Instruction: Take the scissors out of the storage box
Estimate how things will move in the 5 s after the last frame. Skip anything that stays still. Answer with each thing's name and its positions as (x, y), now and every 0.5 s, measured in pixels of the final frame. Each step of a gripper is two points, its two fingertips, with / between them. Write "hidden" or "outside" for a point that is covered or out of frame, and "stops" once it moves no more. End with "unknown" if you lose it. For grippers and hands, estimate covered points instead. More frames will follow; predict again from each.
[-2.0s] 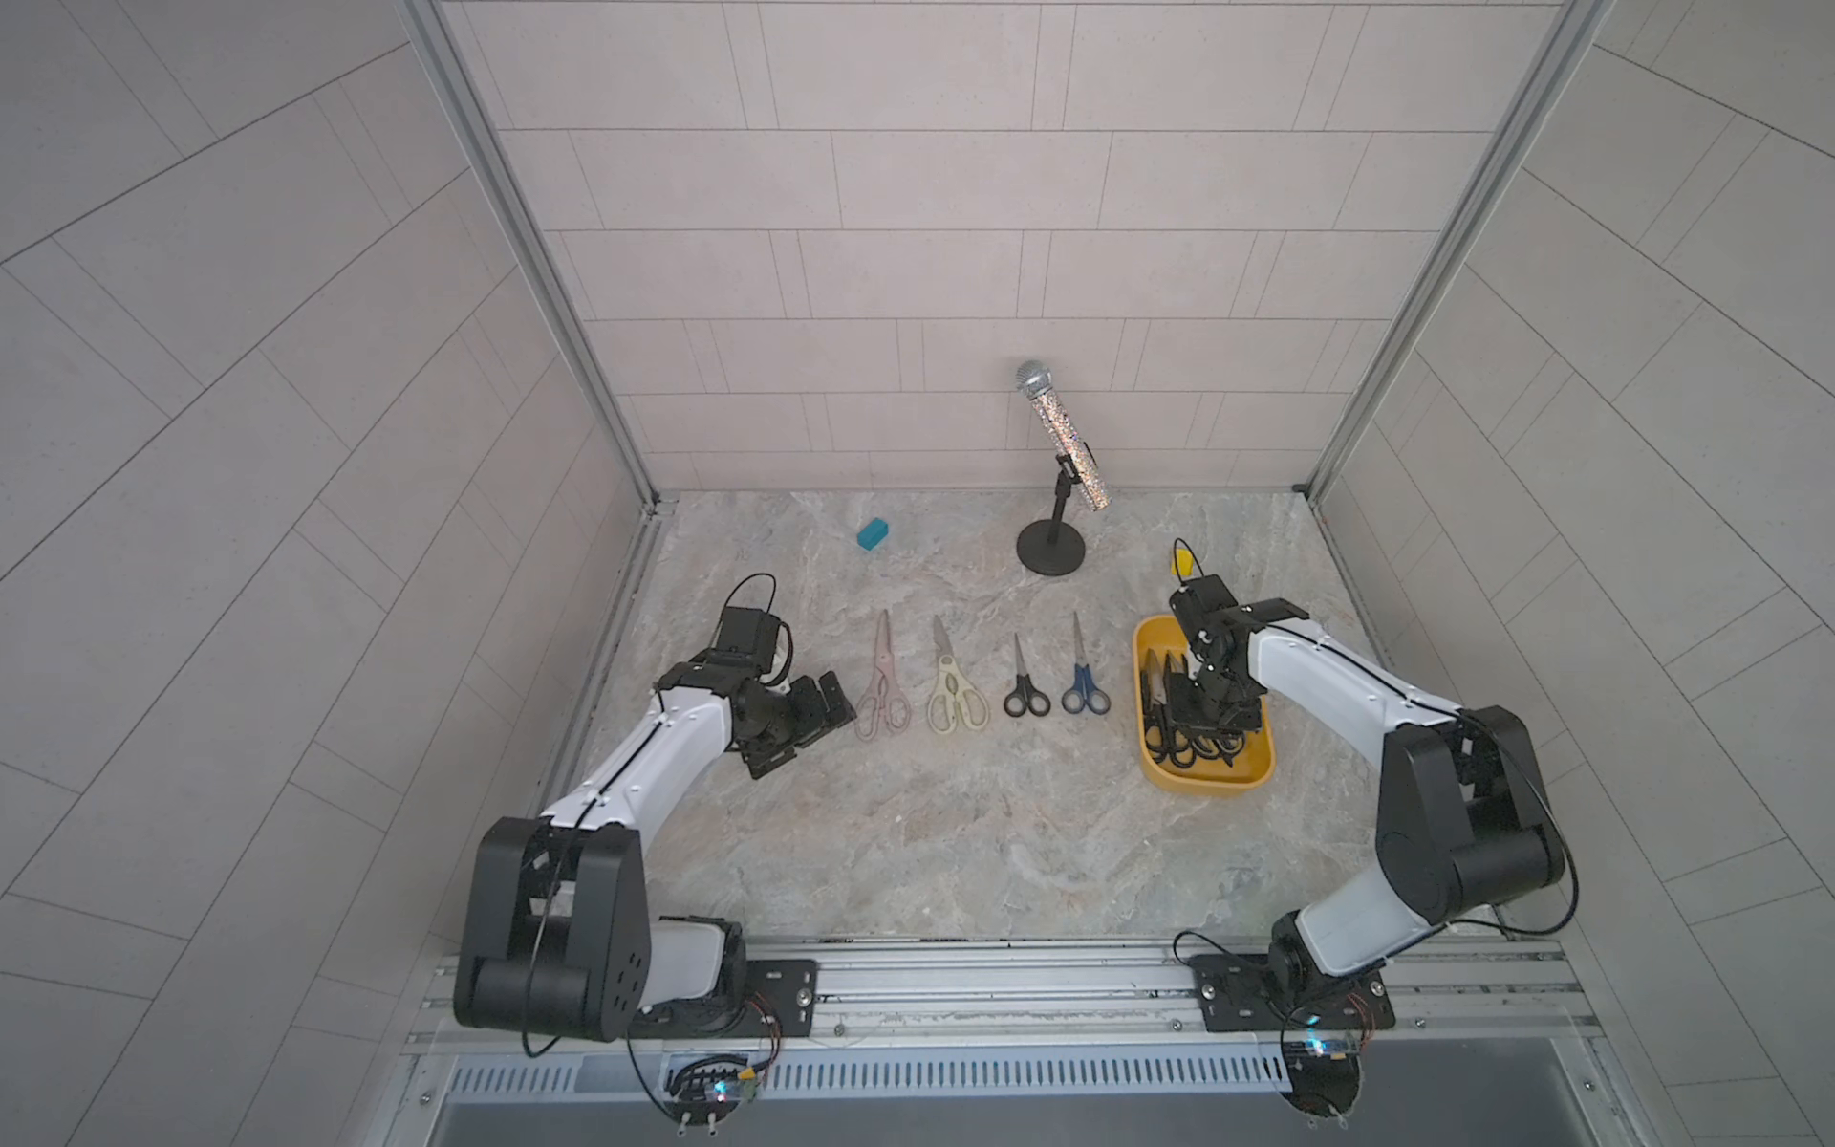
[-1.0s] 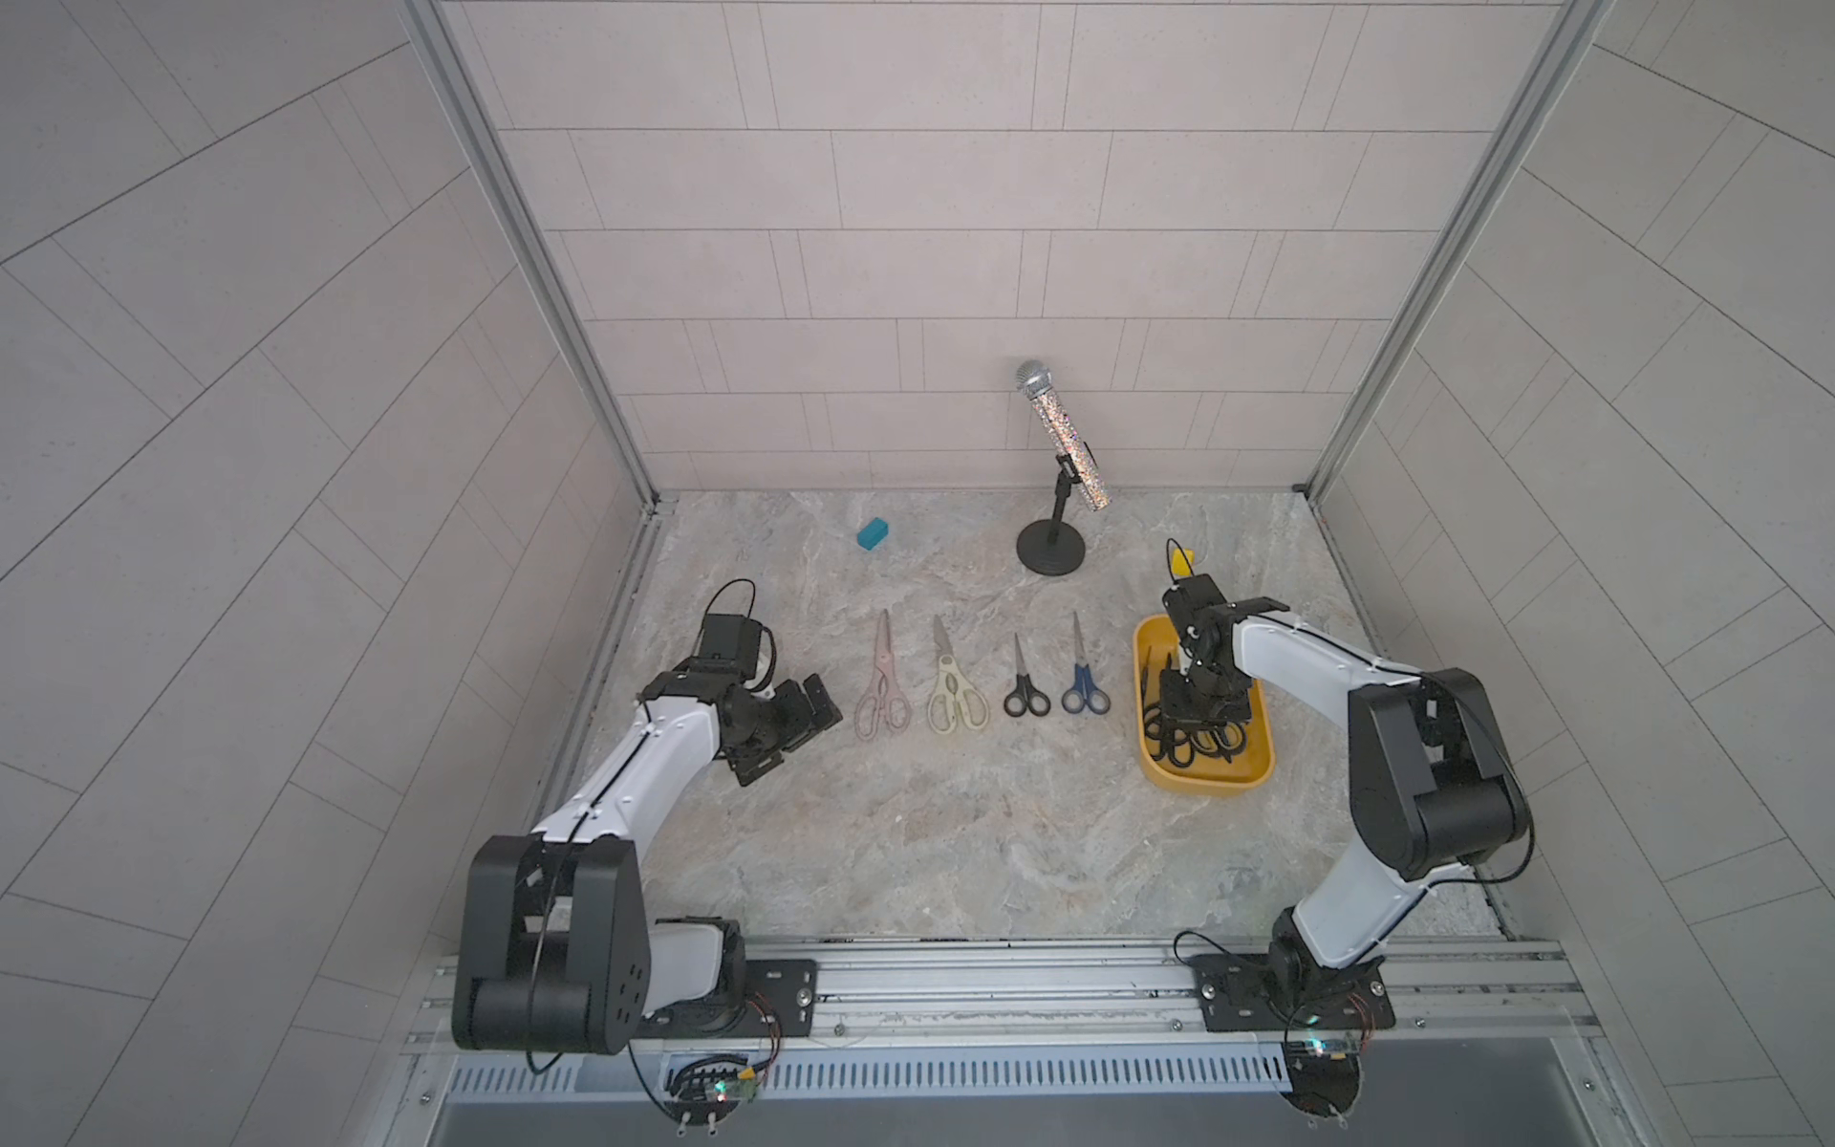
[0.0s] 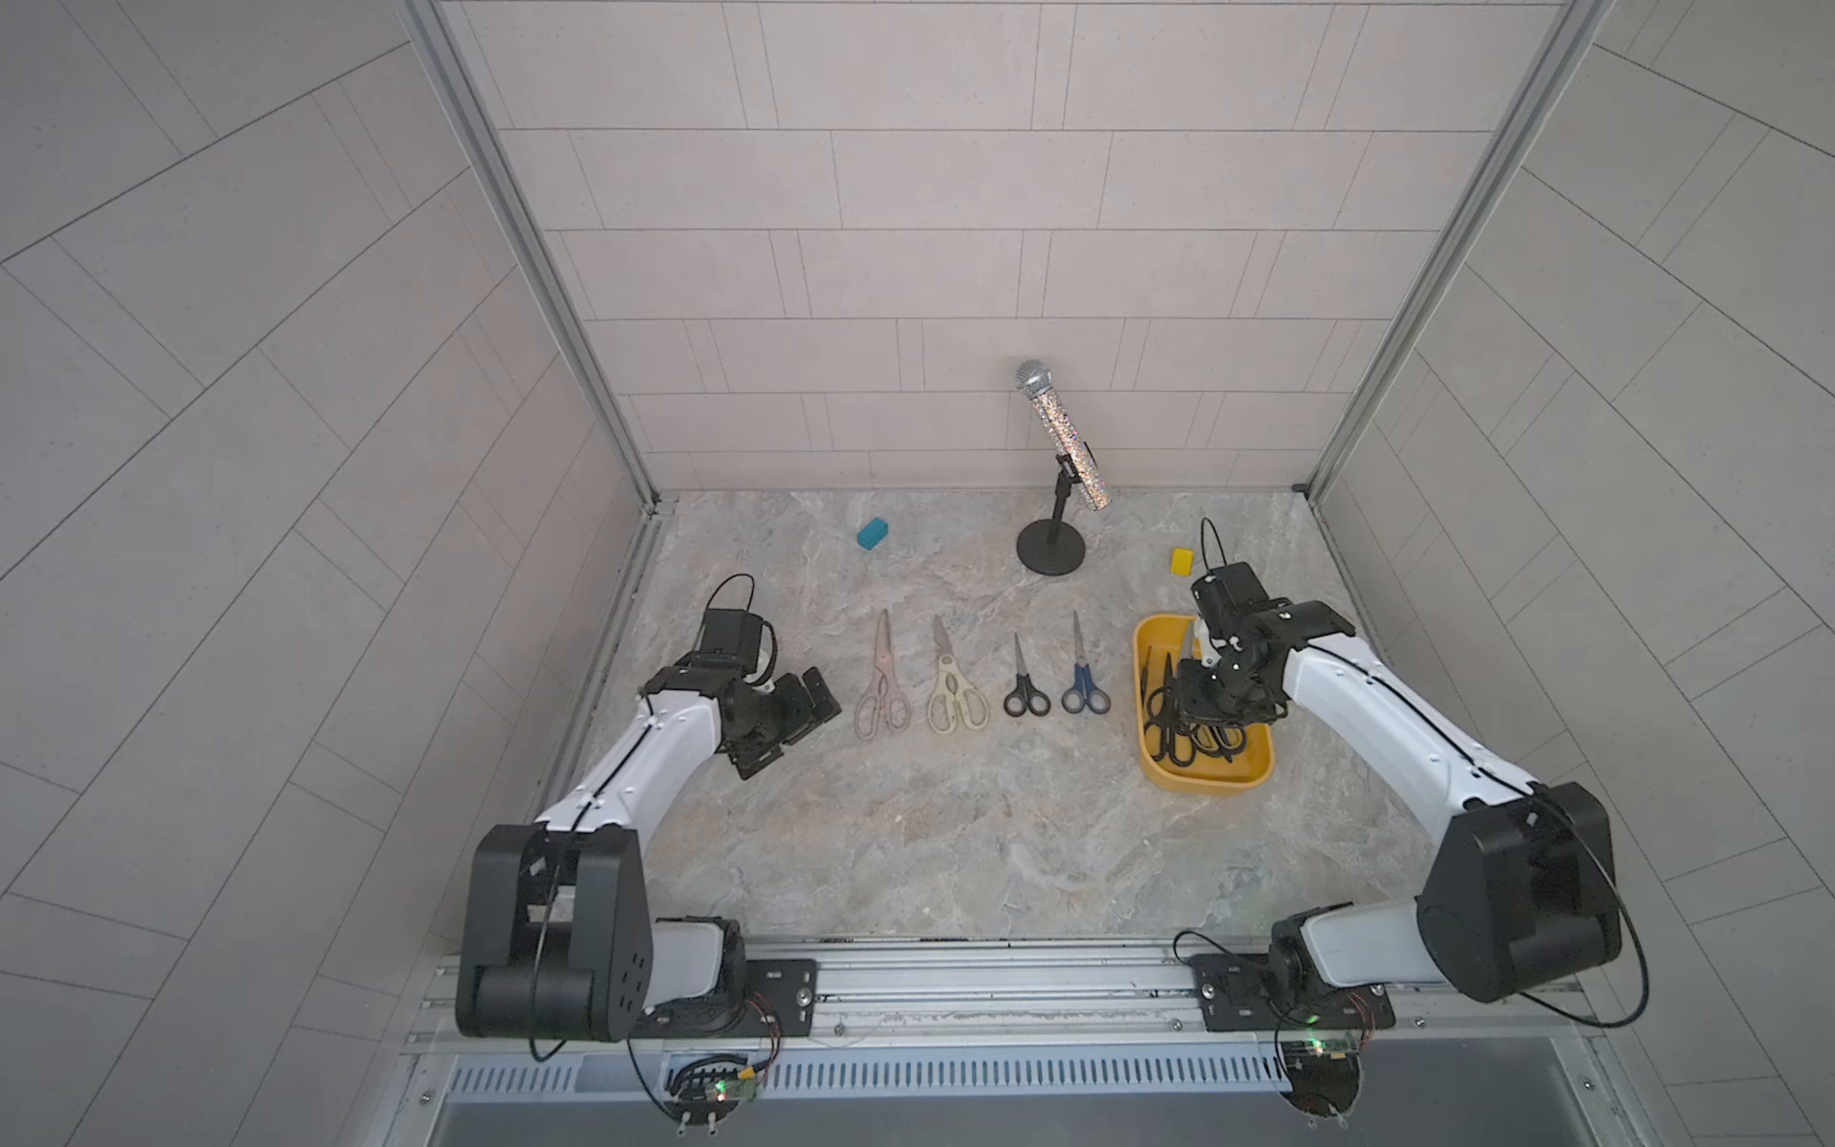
large black-handled scissors with silver blades: (1193, 688) (1067, 743) (942, 798) (891, 821) stops
left gripper: (811, 668)/(837, 711) (792, 668)/(819, 710) (773, 668)/(801, 709) (766, 669)/(794, 709) (767, 671)/(795, 714) (783, 674)/(807, 716) (821, 676)/(838, 724) stops
right gripper: (1181, 705)/(1198, 714) (1063, 757)/(1079, 767) (945, 808)/(960, 819) (893, 828)/(909, 841) (903, 803)/(925, 825) (1050, 689)/(1066, 708) (1152, 672)/(1177, 690) (1127, 663)/(1158, 685) (1138, 669)/(1165, 688) (1161, 682)/(1181, 699) (1155, 687)/(1173, 703)

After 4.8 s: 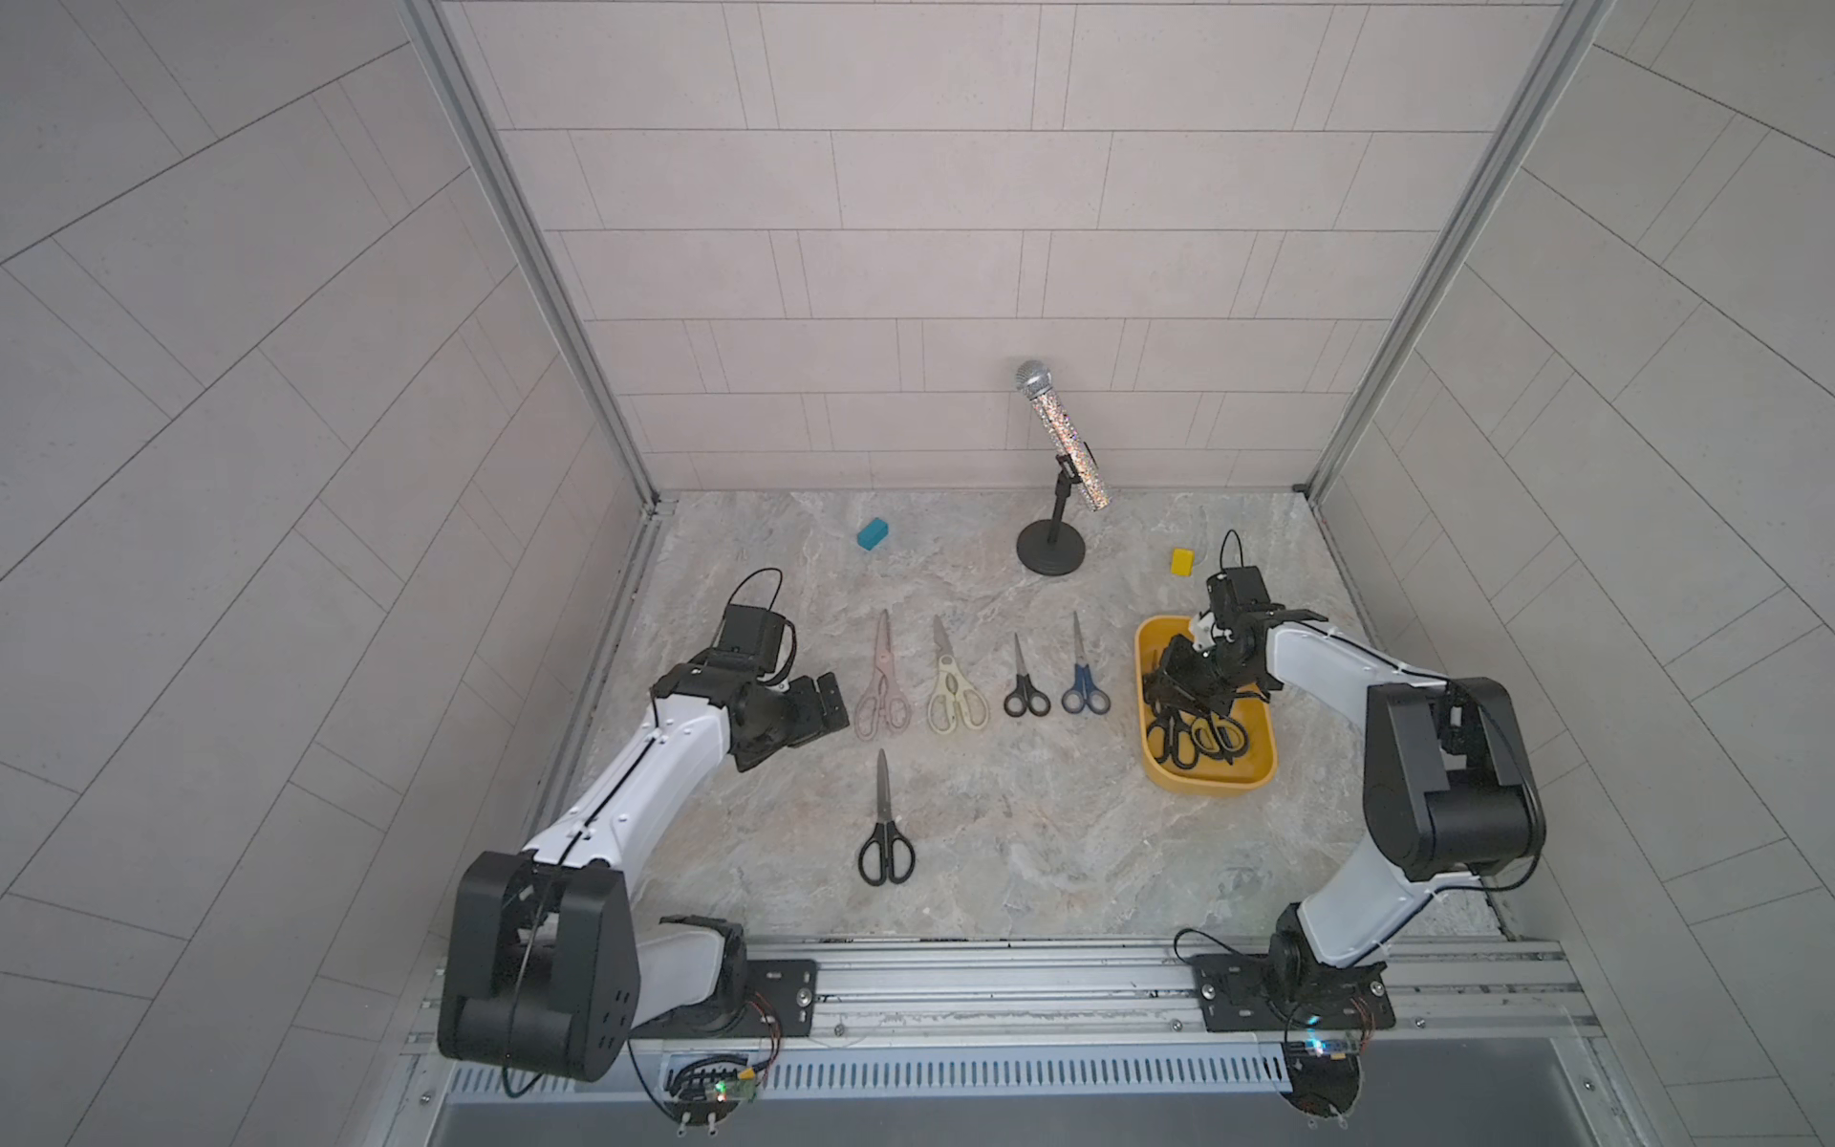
small black-handled scissors: (1167, 703) (1165, 696) (1141, 693) (1093, 710) (996, 805) (956, 821) stops
right gripper: (1155, 685)/(1176, 703) (1153, 690)/(1169, 705) (1130, 695)/(1145, 708) (1084, 719)/(1099, 731) (985, 818)/(1002, 830) (941, 834)/(964, 845) (931, 813)/(960, 826) (1035, 728)/(1065, 744) (1151, 684)/(1182, 701) (1166, 705)/(1200, 717) (1167, 718)/(1199, 727)

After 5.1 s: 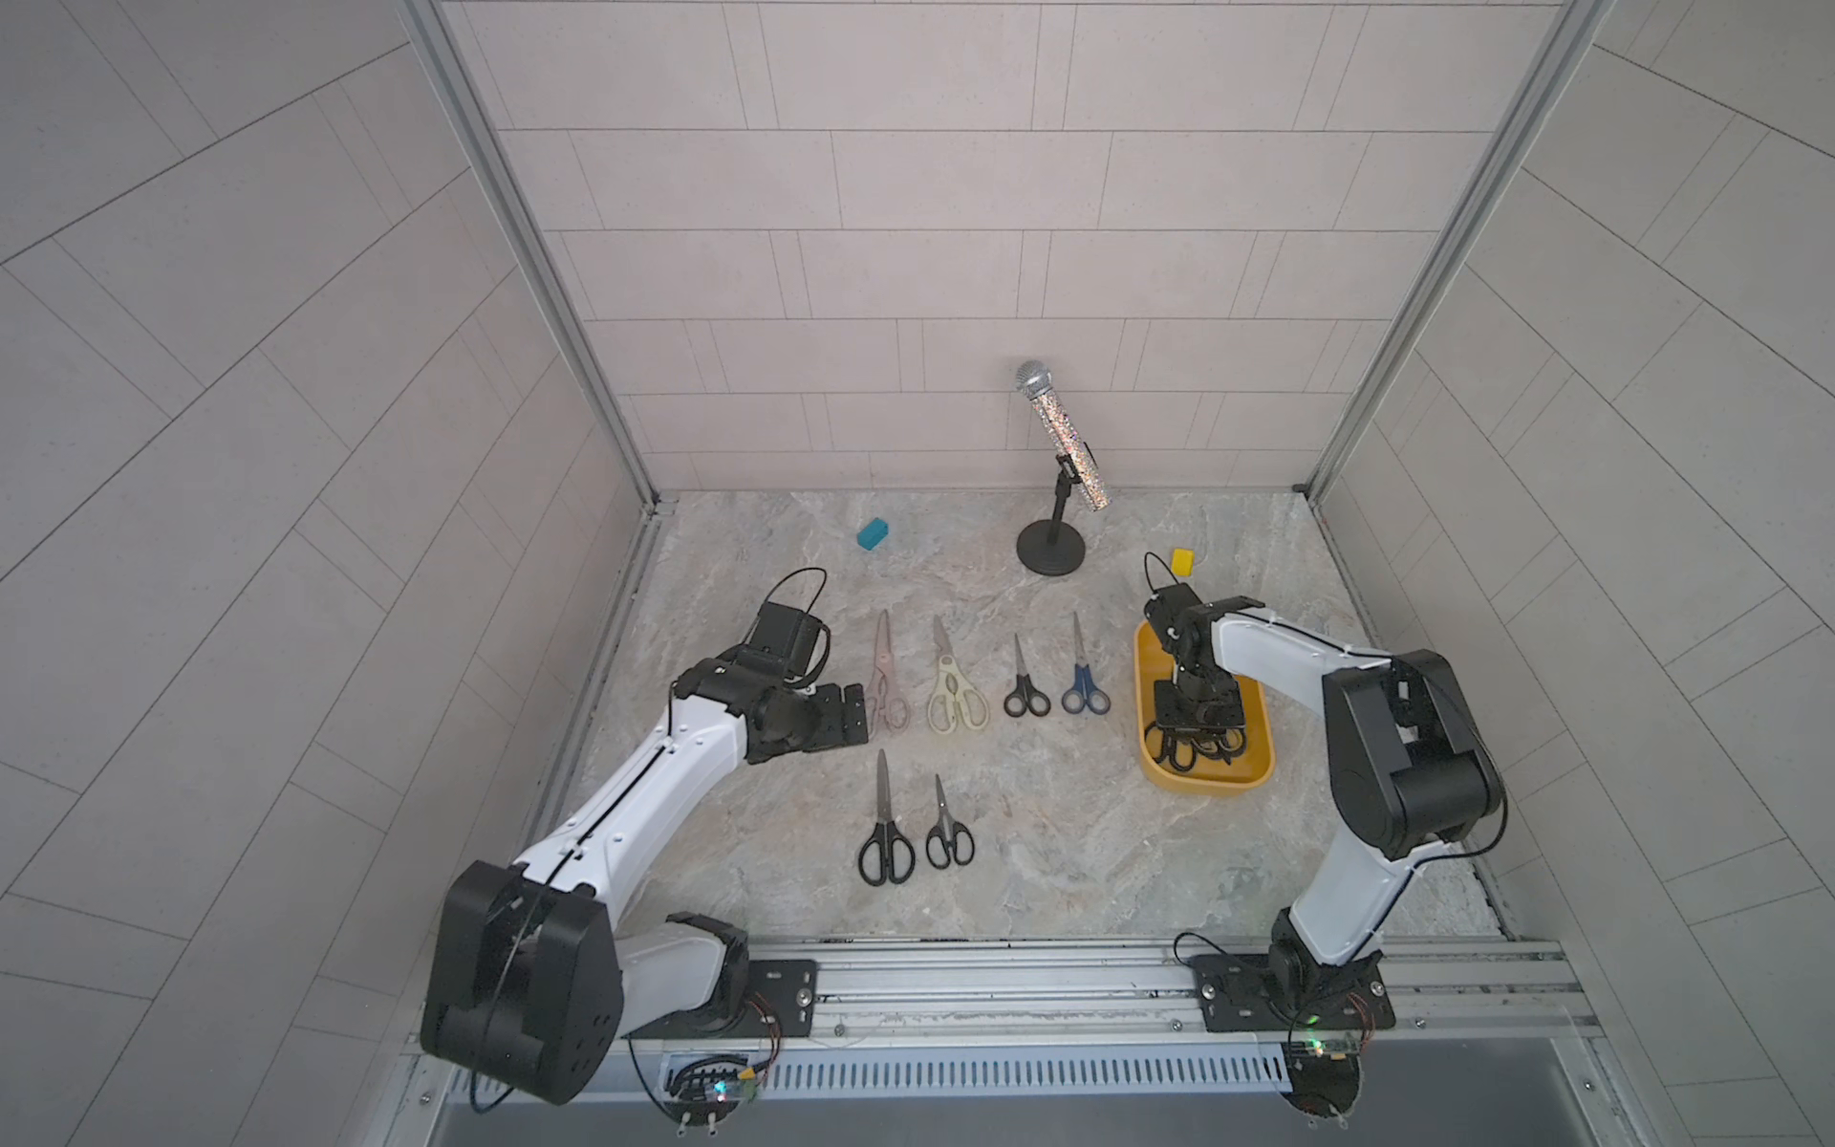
yellow and black scissors: (1210, 714) (1205, 707) (1194, 698) (1137, 743) (1062, 796) (1034, 807) stops
right gripper: (1167, 720)/(1198, 728) (1176, 704)/(1198, 712) (1168, 703)/(1188, 712) (1112, 762)/(1132, 771) (1039, 821)/(1059, 829) (1005, 816)/(1030, 825) (992, 791)/(1026, 802) (1055, 716)/(1087, 730) (1146, 699)/(1178, 713) (1186, 698)/(1218, 713) (1185, 707)/(1217, 723)

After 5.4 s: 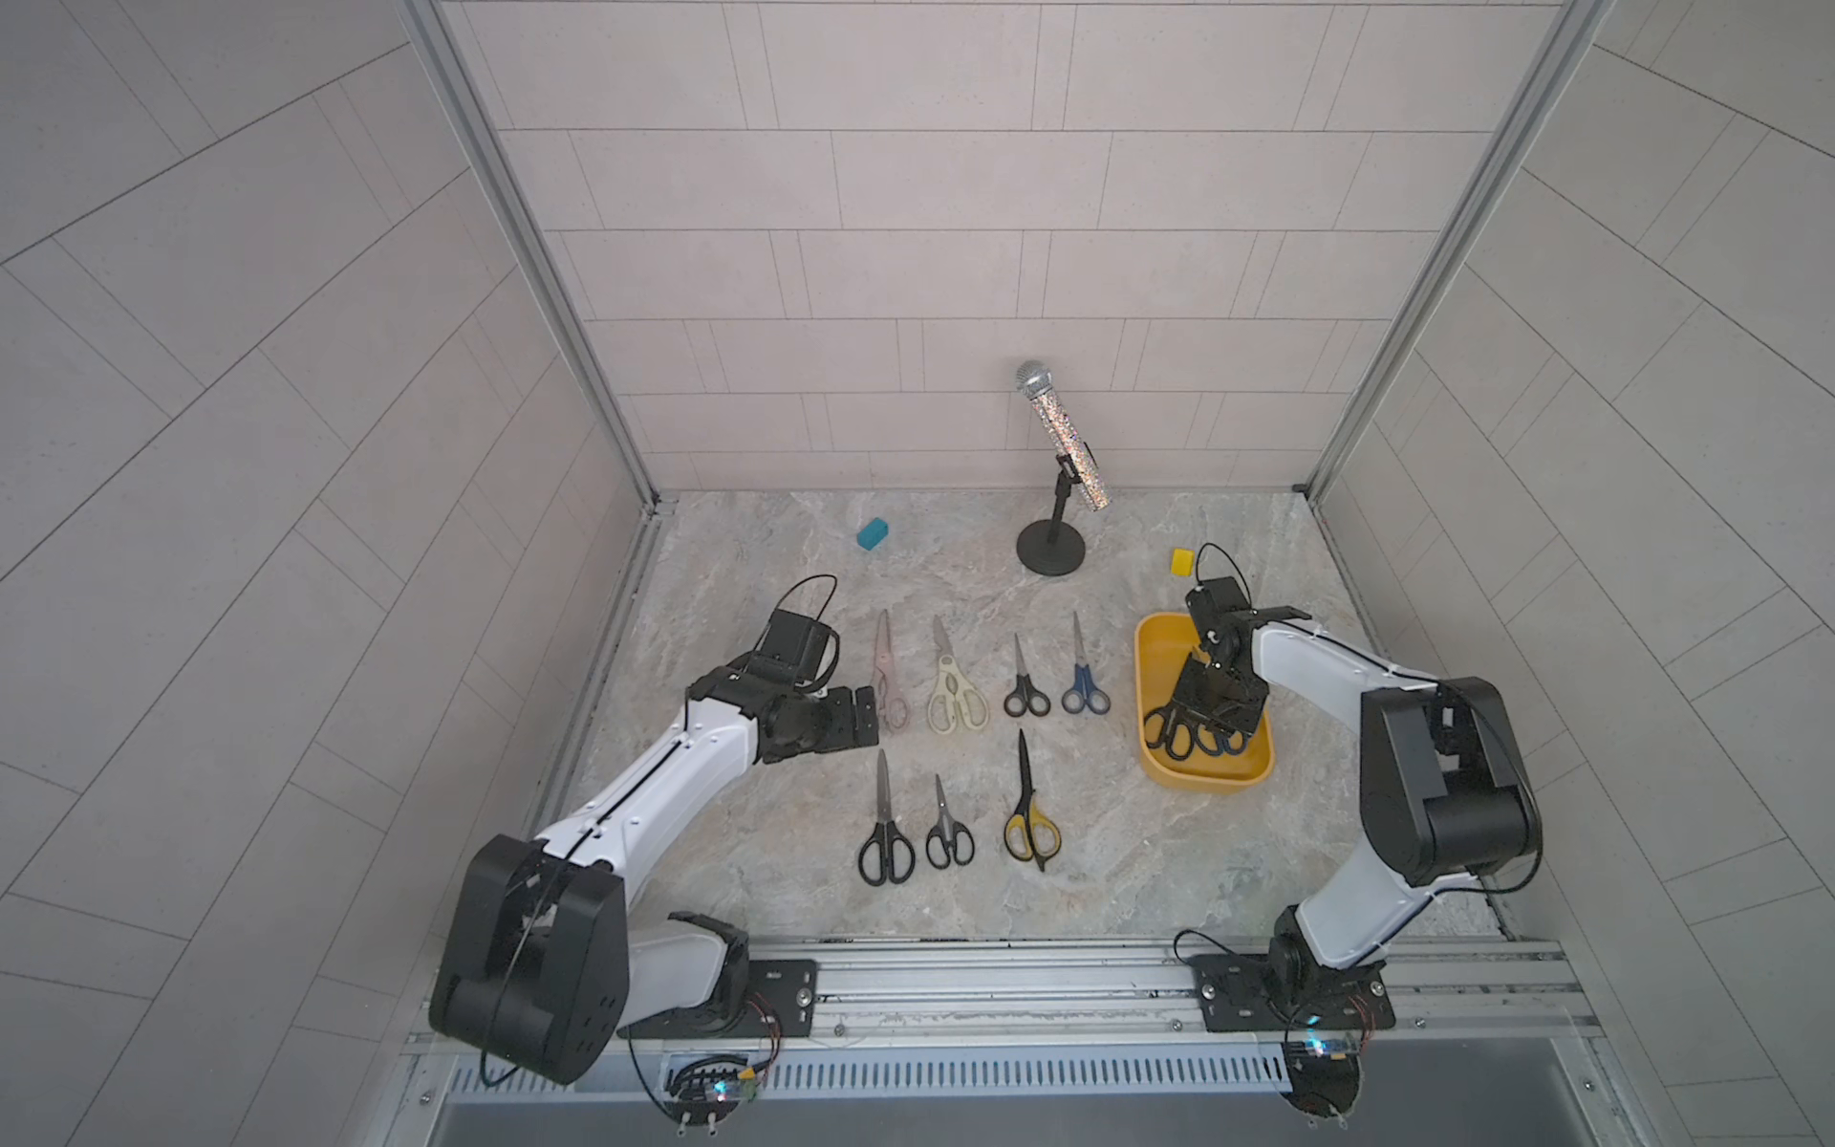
large all-black scissors: (1176, 714) (1176, 714) (1174, 710) (1173, 708) (1173, 708) (1173, 708) (1175, 708) (1178, 702) (1180, 695) (1155, 734) (1115, 795)
right gripper: (1184, 714)/(1216, 731) (1193, 711)/(1224, 731) (1187, 709)/(1218, 729) (1184, 708)/(1216, 728) (1169, 700)/(1198, 715) (1155, 711)/(1184, 725) (1155, 709)/(1177, 721) (1164, 704)/(1182, 714) (1171, 706)/(1189, 714) (1150, 751)/(1167, 760) (1108, 808)/(1127, 817)

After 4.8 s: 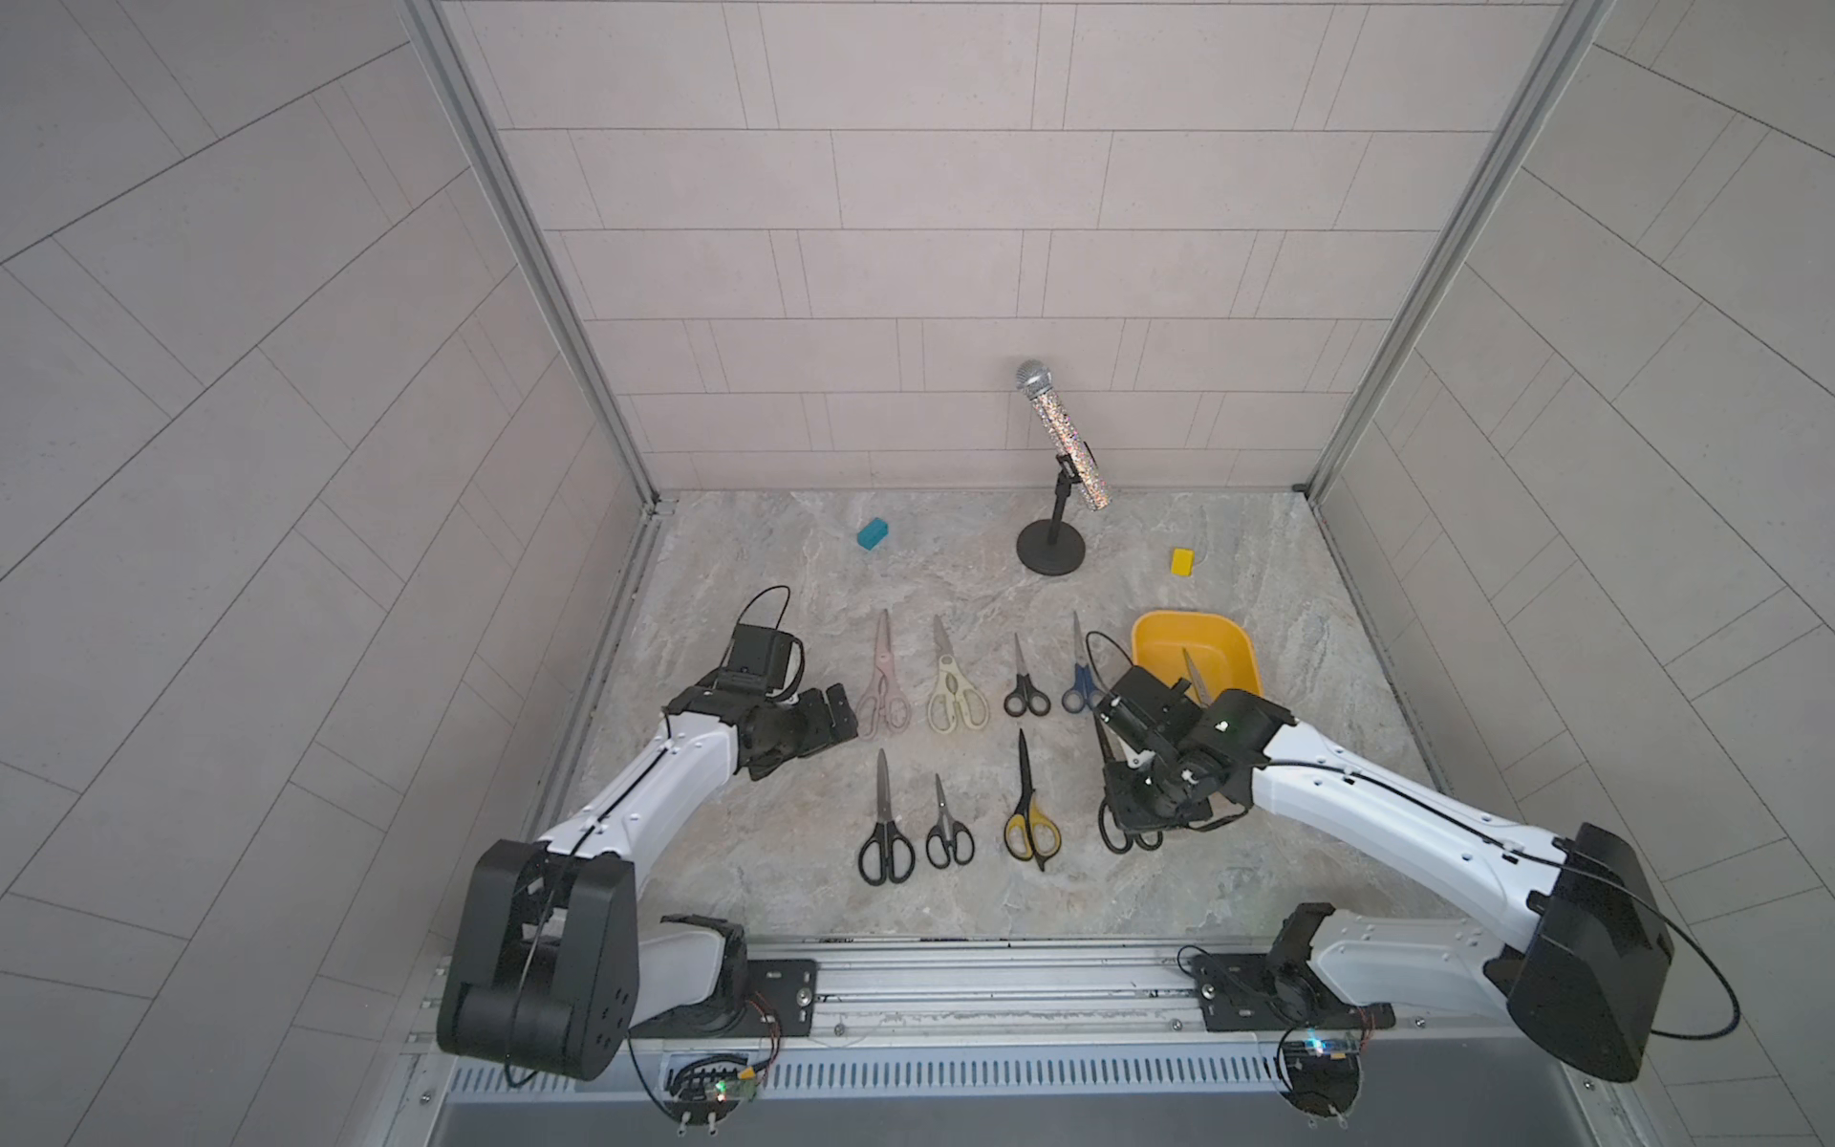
yellow storage box: (1201, 697) (1201, 697) (1201, 697) (1207, 696) (1214, 694) (1212, 664) (1207, 645) stops
scissors with grey-blue handles: (1210, 711) (1210, 711) (1210, 711) (1215, 709) (1220, 706) (1217, 672) (1213, 654) (1213, 654) (1213, 653) (1214, 645) (1224, 629)
left gripper: (840, 685)/(854, 734) (840, 684)/(856, 733) (840, 683)/(857, 731) (840, 684)/(856, 732) (840, 685)/(855, 734) (840, 685)/(855, 734) (844, 681)/(861, 729) (863, 673)/(876, 723) stops
right gripper: (1115, 809)/(1133, 817) (1099, 807)/(1120, 817) (1082, 806)/(1108, 817) (1102, 764)/(1130, 777) (1124, 720)/(1155, 734) (1134, 664)/(1166, 676) (1160, 629)/(1191, 643) (1189, 654)/(1218, 669) (1185, 657)/(1212, 670) (1192, 653)/(1212, 662) (1205, 637)/(1225, 645)

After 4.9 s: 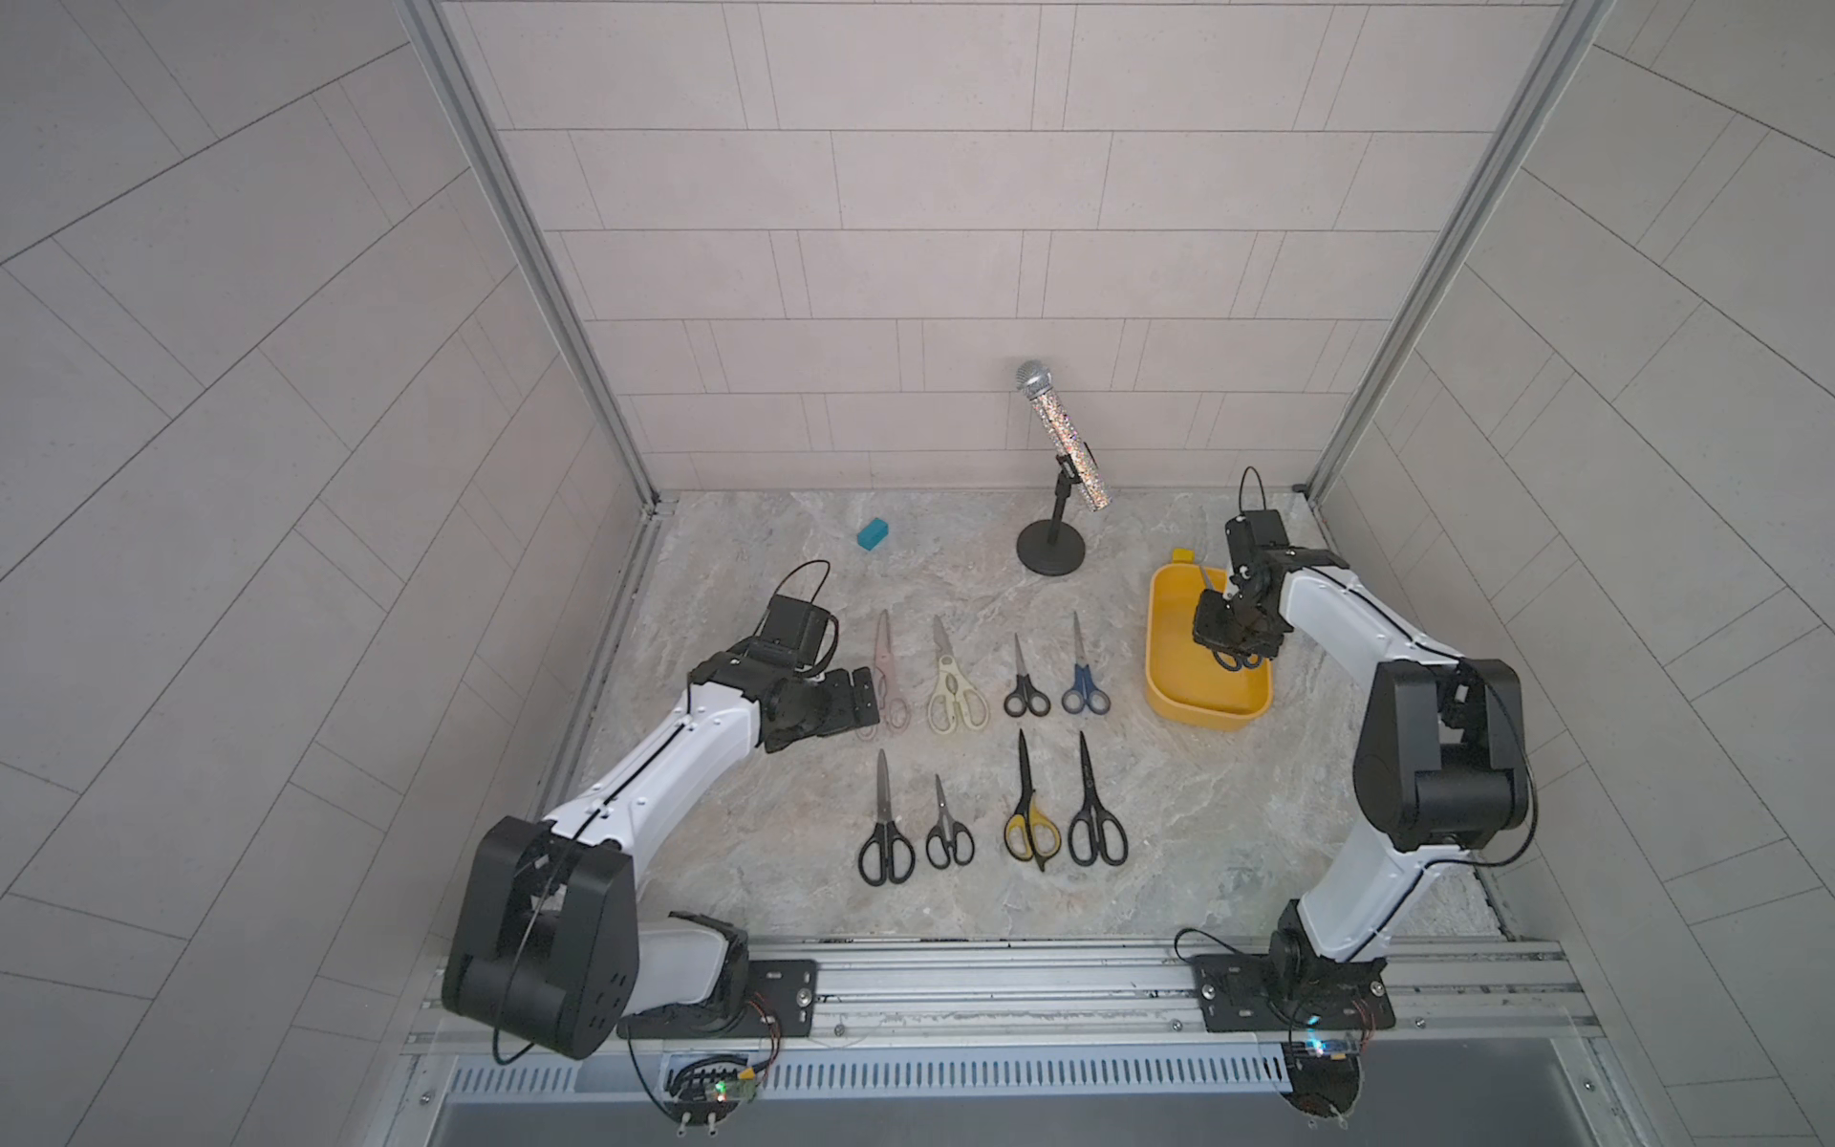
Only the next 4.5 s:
yellow storage box: (1207, 645) (1207, 645) (1207, 645) (1207, 645) (1207, 645) (1207, 645) (1207, 645) (1201, 649) (1176, 668) (1176, 668)
scissors with grey-blue handles: (1224, 628) (1218, 656) (1187, 768) (1181, 829) (1173, 797) stops
left gripper: (869, 668)/(877, 720) (858, 676)/(871, 727) (834, 700)/(852, 748) (834, 691)/(852, 740) (831, 691)/(849, 740) (825, 688)/(843, 735) (801, 675)/(817, 722) (773, 659)/(788, 708) (782, 655)/(796, 703) (774, 642)/(791, 691)
right gripper: (1204, 634)/(1224, 642) (1201, 668)/(1221, 677) (1173, 780)/(1190, 791) (1167, 837)/(1187, 849) (1153, 809)/(1173, 820) (1149, 766)/(1177, 785) (1181, 725)/(1205, 722) (1218, 706)/(1236, 668) (1192, 685)/(1209, 642) (1187, 685)/(1204, 639)

